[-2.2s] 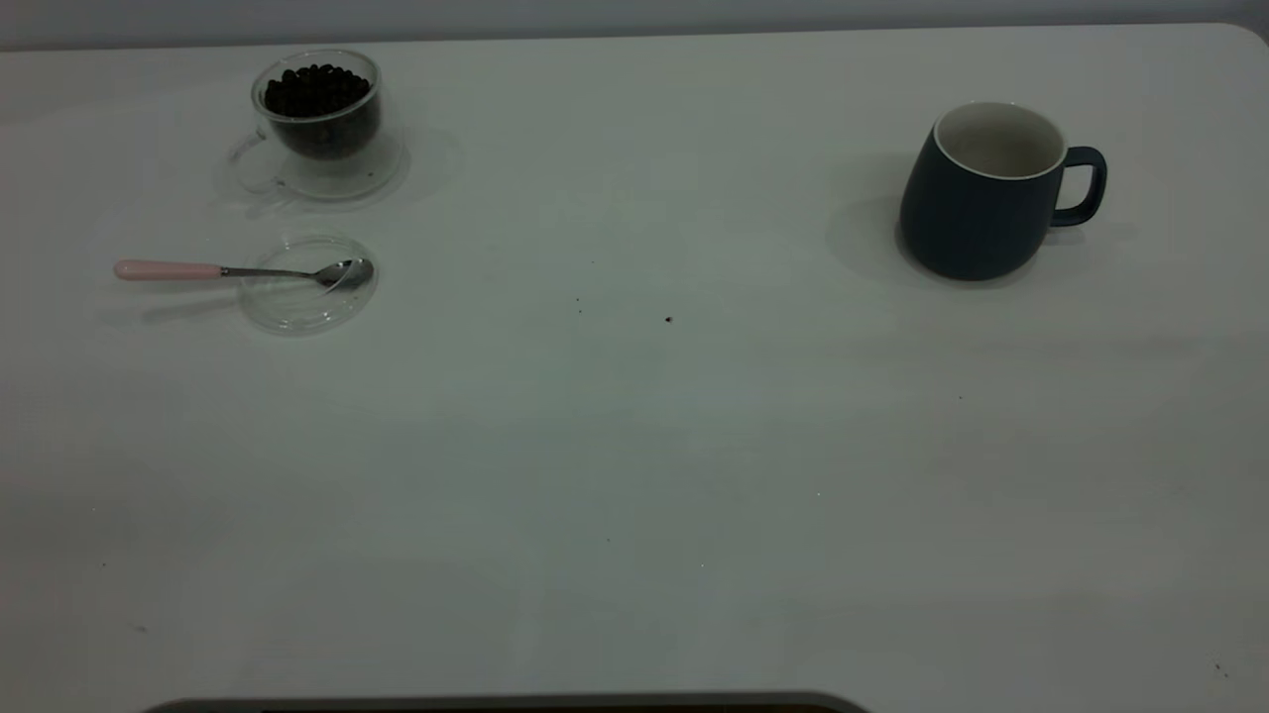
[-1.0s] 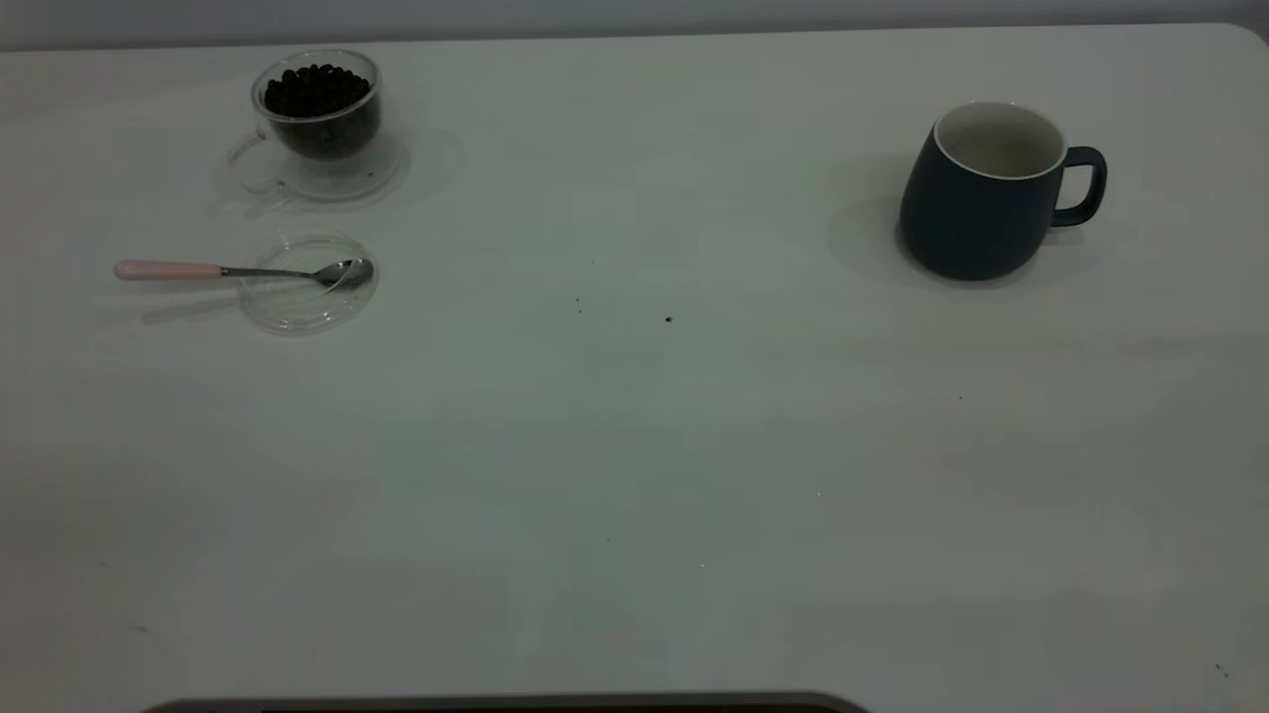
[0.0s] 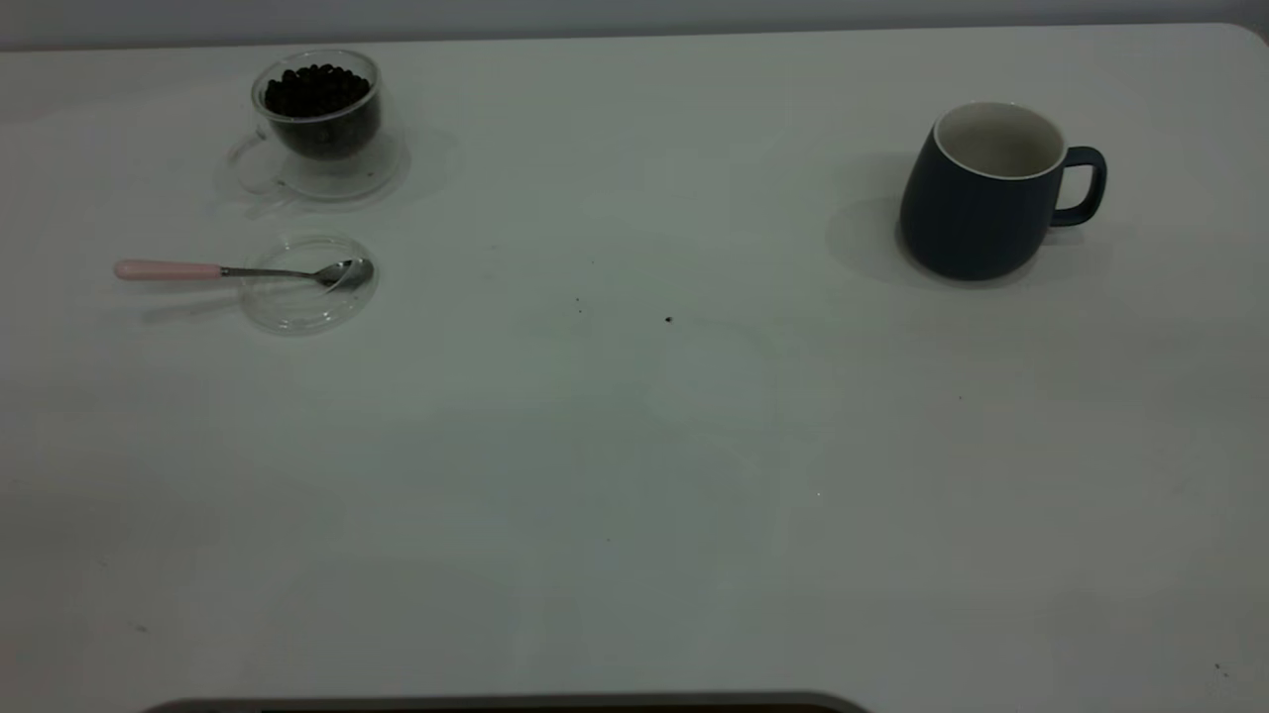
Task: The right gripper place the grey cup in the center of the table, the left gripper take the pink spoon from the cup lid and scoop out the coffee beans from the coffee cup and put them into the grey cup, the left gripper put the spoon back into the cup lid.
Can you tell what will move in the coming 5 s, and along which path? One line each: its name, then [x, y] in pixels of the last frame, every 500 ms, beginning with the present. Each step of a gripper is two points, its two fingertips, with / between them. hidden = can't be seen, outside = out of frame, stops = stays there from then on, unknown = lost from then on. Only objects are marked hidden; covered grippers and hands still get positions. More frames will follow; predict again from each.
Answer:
dark grey cup: [993, 190] [993, 190] [993, 190] [985, 187] [978, 185] [881, 198] [757, 215] [658, 230] stops
robot's right gripper: outside outside outside [1144, 193]/[1161, 120] [1065, 218]/[1074, 148] [931, 229]/[935, 158] [740, 250]/[761, 178] [669, 125]/[717, 67] outside outside outside

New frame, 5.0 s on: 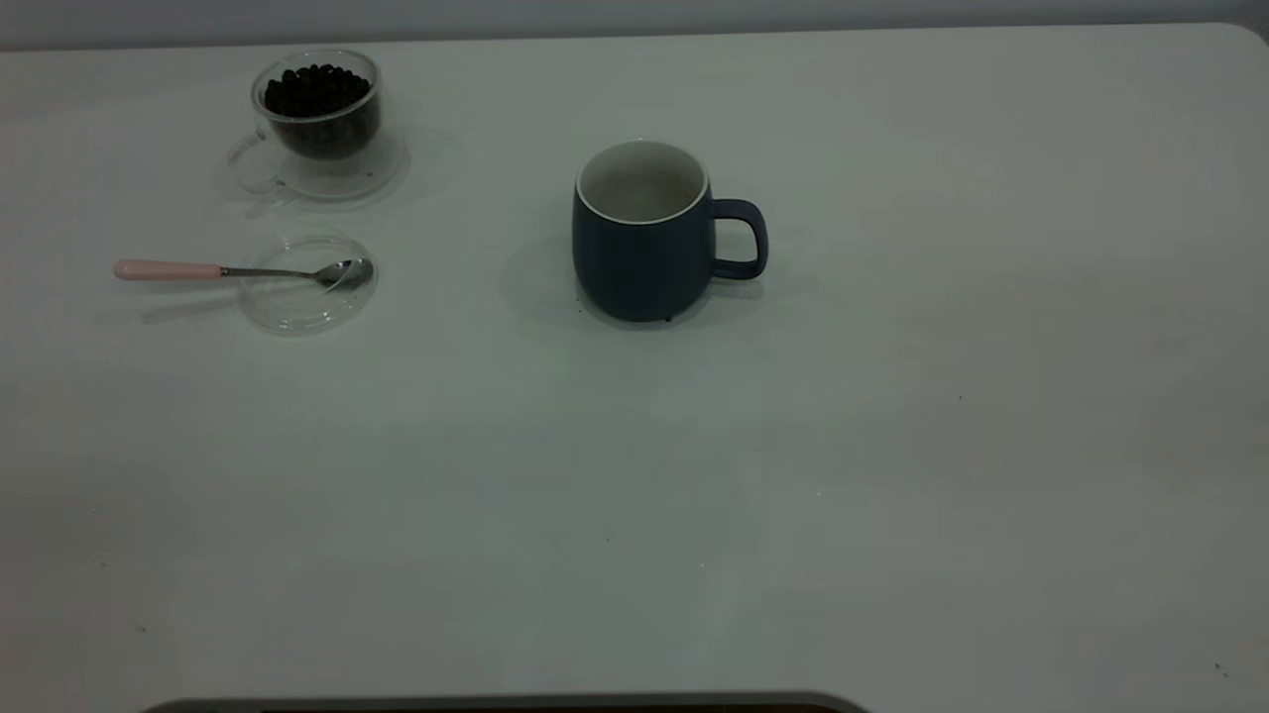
robot's left gripper: outside outside outside outside outside outside outside outside outside outside [5, 287]/[36, 237]

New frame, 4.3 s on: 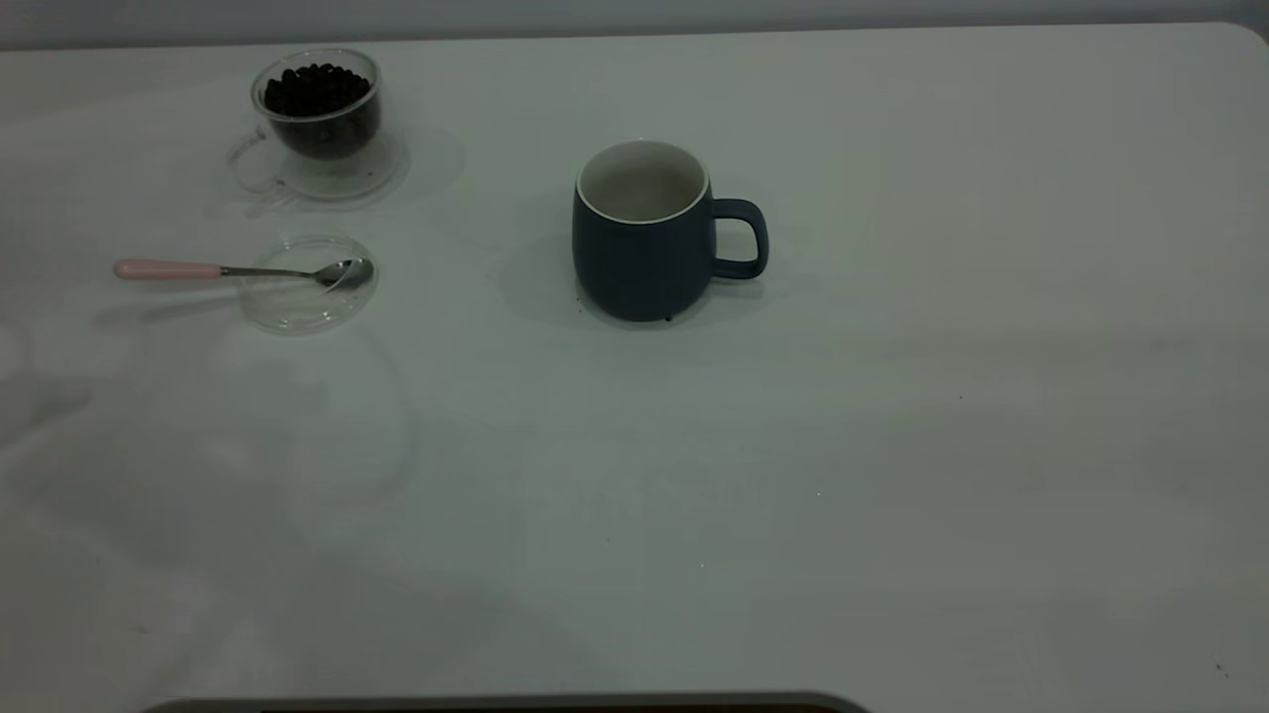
pink-handled spoon: [244, 271] [244, 271] [244, 271] [244, 271] [244, 272] [246, 273] [246, 273] [234, 277] [175, 197] [128, 51] [187, 15]
robot's left gripper: outside outside/[8, 229] [75, 290]/[99, 242] [136, 302]/[153, 250] [141, 278]/[151, 232] [141, 288]/[150, 248] [145, 274]/[147, 263] [124, 279]/[126, 269] [52, 203]/[55, 191] outside outside

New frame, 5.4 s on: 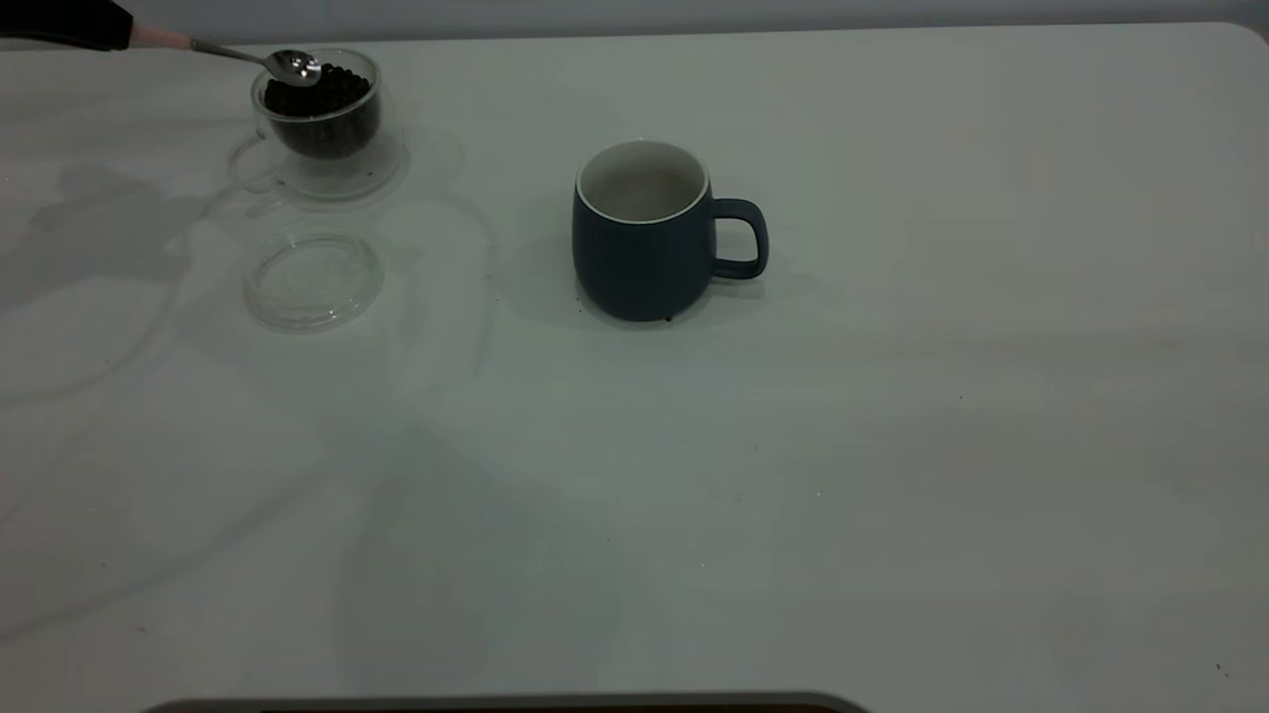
pink-handled spoon: [208, 49] [211, 38] [212, 42] [233, 68] [237, 82] [215, 85] [230, 92] [245, 90] [245, 88] [240, 88] [235, 85]
robot's left gripper: [115, 22]/[125, 20] [116, 2]/[125, 3] [115, 10]/[125, 12] [148, 49]/[156, 51] [152, 61]/[161, 58] [112, 64]/[120, 55] [140, 89]/[146, 79] [157, 89]/[162, 77] [150, 87]/[154, 73] [176, 121]/[178, 107] [135, 102]/[134, 86]

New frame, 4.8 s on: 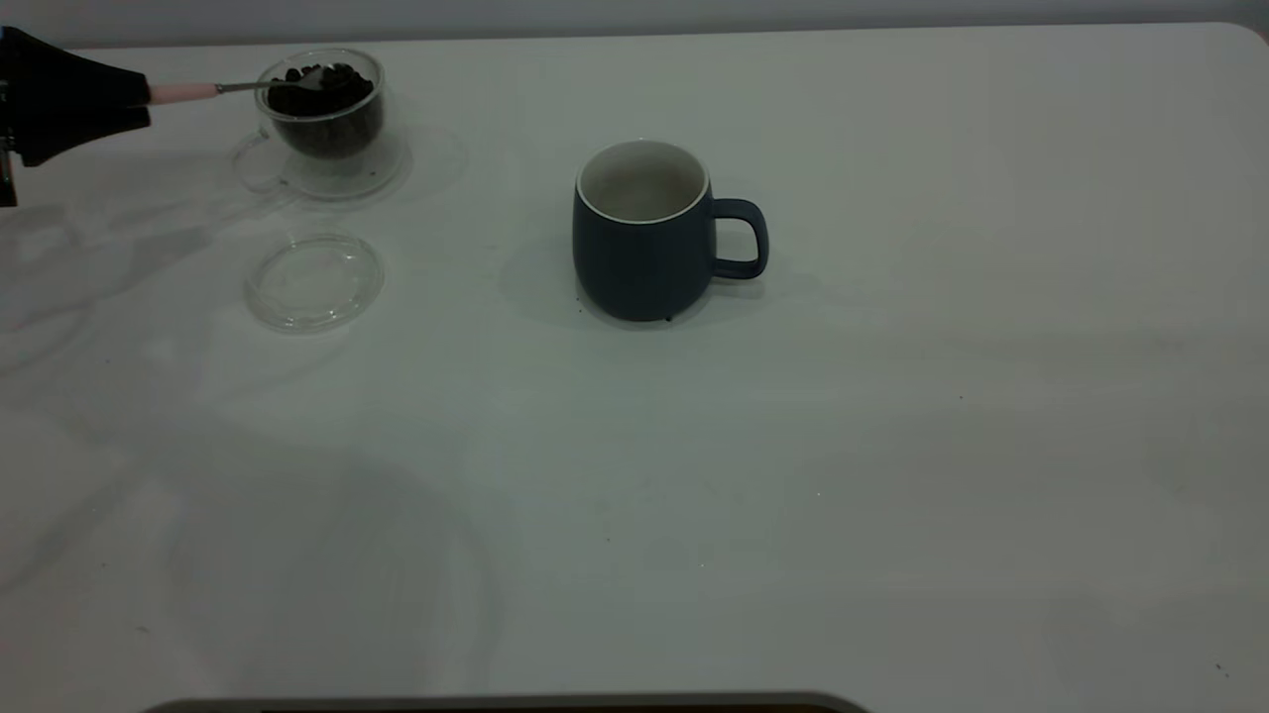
pink-handled spoon: [238, 87] [230, 81] [247, 79] [344, 90] [450, 101] [499, 113] [529, 122] [537, 129] [535, 134] [493, 110] [312, 81]
robot's left gripper: [143, 106]/[142, 91] [121, 97]/[119, 81] [145, 100]/[144, 85] [246, 103]/[246, 88] [356, 113]/[357, 98] [410, 122]/[411, 107] [439, 130]/[442, 116] [440, 133]/[442, 125] [438, 141]/[439, 140] [407, 84]/[409, 78] [191, 66]/[192, 56]

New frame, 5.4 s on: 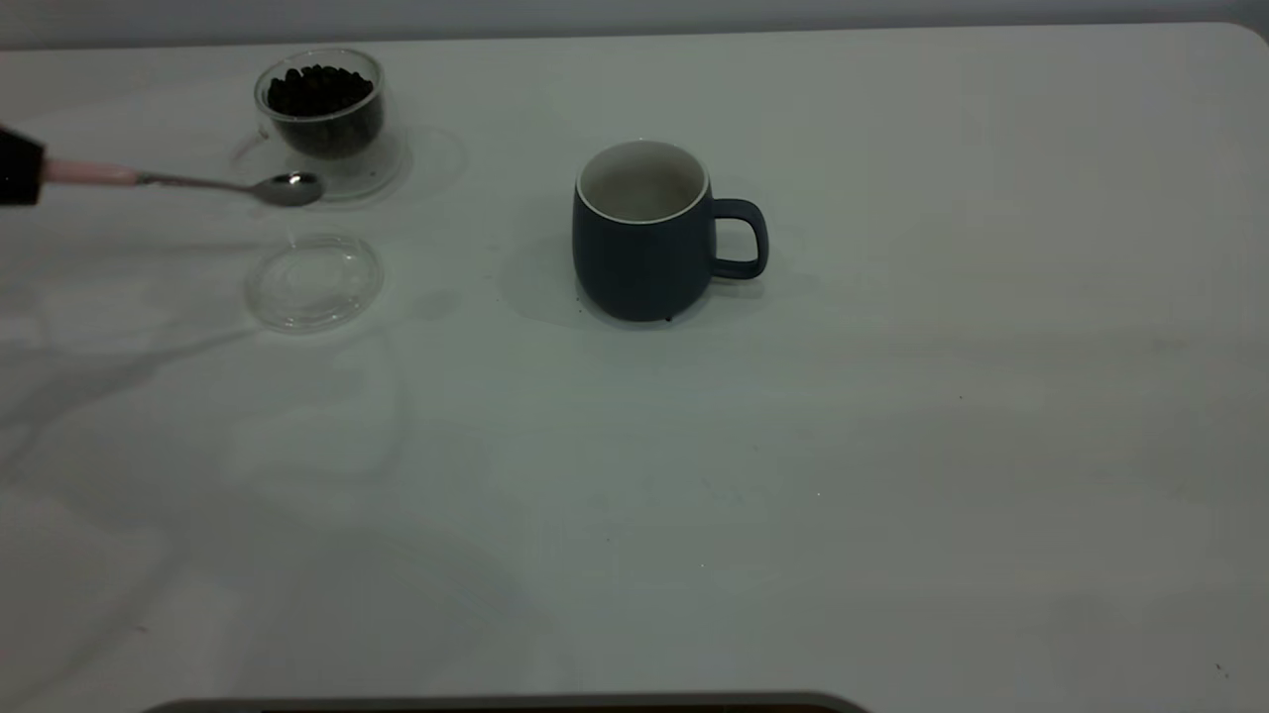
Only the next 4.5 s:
pink-handled spoon: [165, 182] [194, 215] [224, 247] [248, 274] stops
robot's left gripper: [33, 178]/[33, 164] outside [107, 264]/[113, 252] [145, 289]/[150, 278] [131, 308]/[146, 285] [126, 310]/[145, 282] outside/[11, 133] outside outside outside

